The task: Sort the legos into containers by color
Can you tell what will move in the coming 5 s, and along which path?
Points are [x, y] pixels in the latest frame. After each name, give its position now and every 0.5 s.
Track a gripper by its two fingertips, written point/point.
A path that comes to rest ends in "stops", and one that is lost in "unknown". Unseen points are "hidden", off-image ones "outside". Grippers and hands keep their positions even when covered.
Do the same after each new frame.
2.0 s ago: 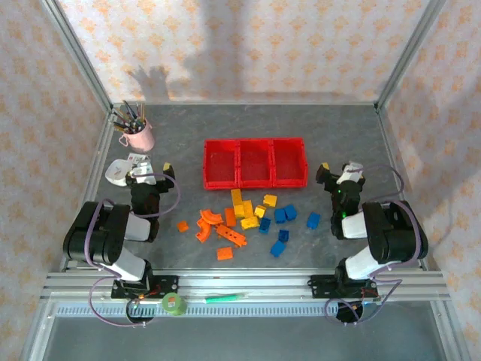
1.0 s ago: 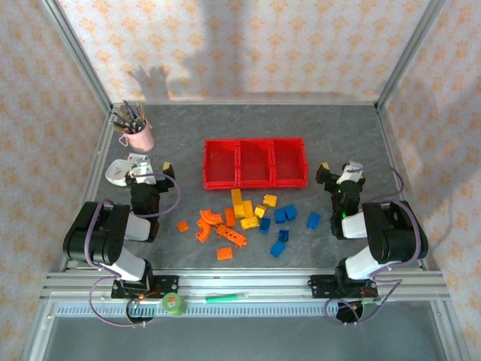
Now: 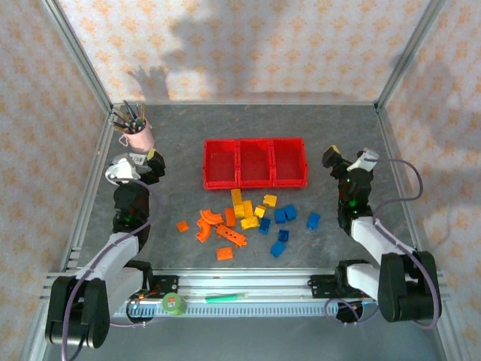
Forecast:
robot's left gripper: [128, 162]/[150, 150] [140, 179]/[151, 161] [171, 189]/[184, 174] [206, 207]/[224, 198] [213, 212]/[232, 204] [215, 210]/[235, 203] [216, 211]/[235, 203] [202, 204]/[222, 195] [181, 198]/[202, 185] [179, 198]/[199, 185] [183, 200]/[203, 187]
robot's right gripper: [339, 145]/[360, 158] [330, 157]/[346, 175] [308, 163]/[328, 179] [302, 188]/[323, 205] [308, 206]/[325, 219] [309, 209]/[319, 217] [311, 209]/[317, 213] [269, 177]/[276, 180] [219, 154]/[226, 155] [212, 157]/[223, 157] [213, 149]/[230, 150]

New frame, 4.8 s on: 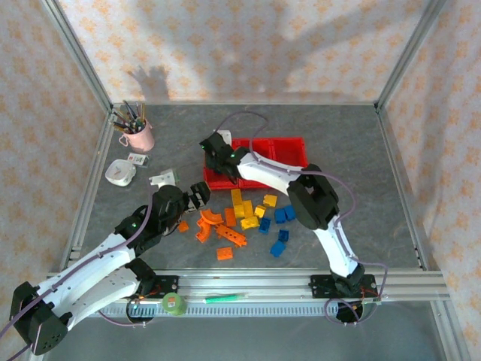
blue lego brick: [290, 212] [290, 212] [290, 212] hidden [290, 212] hidden hidden [289, 212] hidden [247, 176] [233, 171]
robot's left gripper: [180, 199]/[200, 186] [188, 201]/[208, 189] [209, 209]/[229, 201] [218, 209]/[237, 201] [219, 211]/[239, 203] [220, 211]/[240, 204] [220, 211]/[240, 204] [221, 210]/[240, 203] [210, 203]/[229, 194] [190, 201]/[209, 190] [183, 201]/[202, 188]
robot's right gripper: [210, 153]/[225, 154] [227, 152]/[247, 155] [265, 184]/[287, 192] [286, 196]/[304, 210] [282, 198]/[299, 211] [283, 199]/[297, 211] [285, 201]/[296, 210] [287, 198]/[296, 206] [276, 176]/[285, 181] [243, 160]/[252, 164] [214, 139]/[227, 144]

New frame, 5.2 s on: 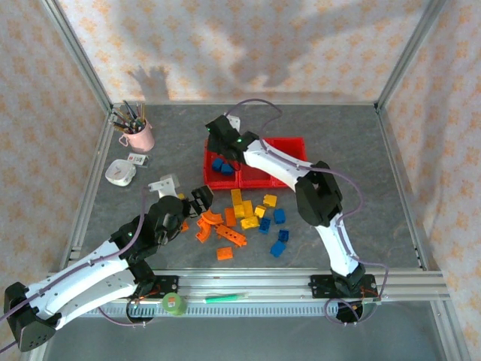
blue lego brick: [280, 216] [280, 216] [280, 216] [280, 216] [280, 216] hidden hidden hidden [226, 159] hidden [225, 156]
robot's left gripper: [183, 201]/[203, 188] [196, 205]/[215, 194] [213, 214]/[232, 205] [217, 213]/[236, 205] [218, 213]/[237, 205] [216, 210]/[234, 202] [192, 198]/[211, 186] [185, 196]/[204, 182] [187, 197]/[207, 184] [194, 200]/[213, 189] [207, 209]/[226, 200]
robot's right gripper: [213, 138]/[227, 142] [244, 157]/[263, 162] [266, 201]/[285, 205] [270, 207]/[285, 210] [273, 207]/[282, 209] [273, 198]/[280, 199] [239, 158]/[247, 159] [221, 143]/[228, 143] [219, 144]/[232, 145] [235, 163]/[254, 166] [253, 198]/[273, 202]

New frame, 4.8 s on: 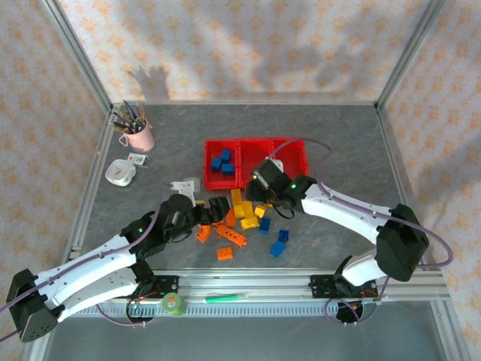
blue lego brick: [265, 225] [265, 225] [265, 225] [265, 226] [265, 218] [245, 198] [226, 177] [219, 174] stops
robot's left gripper: [204, 208]/[223, 199] [209, 210]/[228, 201] [209, 210]/[230, 202] [211, 211]/[232, 202] [206, 203]/[226, 193] [184, 201]/[205, 189] [181, 201]/[202, 189] [182, 202]/[203, 190] [195, 204]/[215, 194] [217, 211]/[238, 205] [223, 215]/[243, 209]
robot's right gripper: [250, 186]/[269, 189] [257, 213]/[275, 216] [257, 215]/[271, 217] [259, 216]/[268, 218] [260, 206]/[266, 207] [232, 166]/[239, 167] [217, 156]/[225, 156] [213, 156]/[226, 156] [240, 169]/[259, 171] [263, 205]/[286, 210] [273, 224]/[294, 231]

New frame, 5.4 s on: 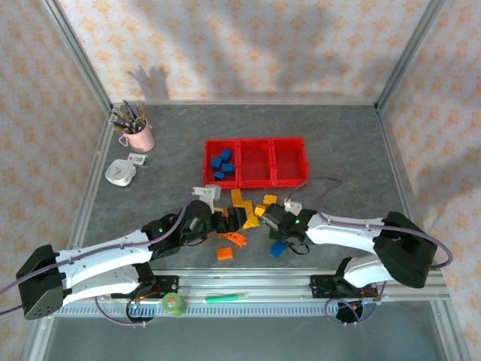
robot's left gripper: [222, 216]/[242, 210] [219, 213]/[240, 207] [204, 208]/[225, 200] [188, 206]/[210, 196] [188, 206]/[209, 196] [202, 207]/[222, 199] [214, 213]/[234, 208] [219, 219]/[239, 215] [217, 218]/[236, 213] [214, 217]/[234, 212] [204, 209]/[225, 202]
robot's right gripper: [274, 227]/[287, 232] [276, 226]/[283, 228] [243, 178]/[251, 180] [217, 148]/[226, 149] [215, 146]/[231, 147] [243, 165]/[263, 169] [262, 208]/[285, 215] [266, 238]/[287, 247] [267, 242]/[278, 247] [264, 239]/[272, 241] [248, 189]/[256, 192]

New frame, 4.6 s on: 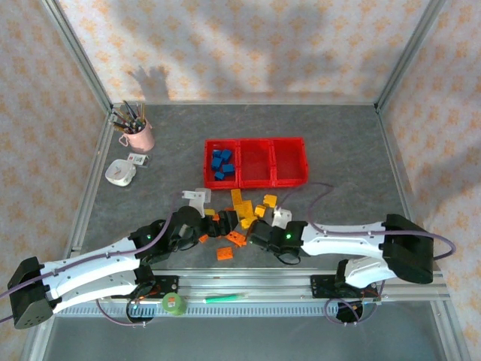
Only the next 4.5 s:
robot's left gripper: [213, 217]/[233, 212] [200, 206]/[221, 199] [183, 200]/[203, 188] [183, 201]/[204, 189] [190, 201]/[210, 191] [203, 204]/[222, 194] [208, 205]/[227, 196] [208, 205]/[228, 196] [207, 203]/[226, 194] [196, 202]/[216, 192]
robot's right gripper: [263, 234]/[270, 237] [243, 179]/[251, 181] [222, 144]/[229, 146] [215, 144]/[231, 147] [236, 156]/[258, 161] [255, 184]/[279, 190] [258, 193]/[277, 198] [262, 194]/[272, 197] [262, 182]/[271, 184] [244, 155]/[254, 157]

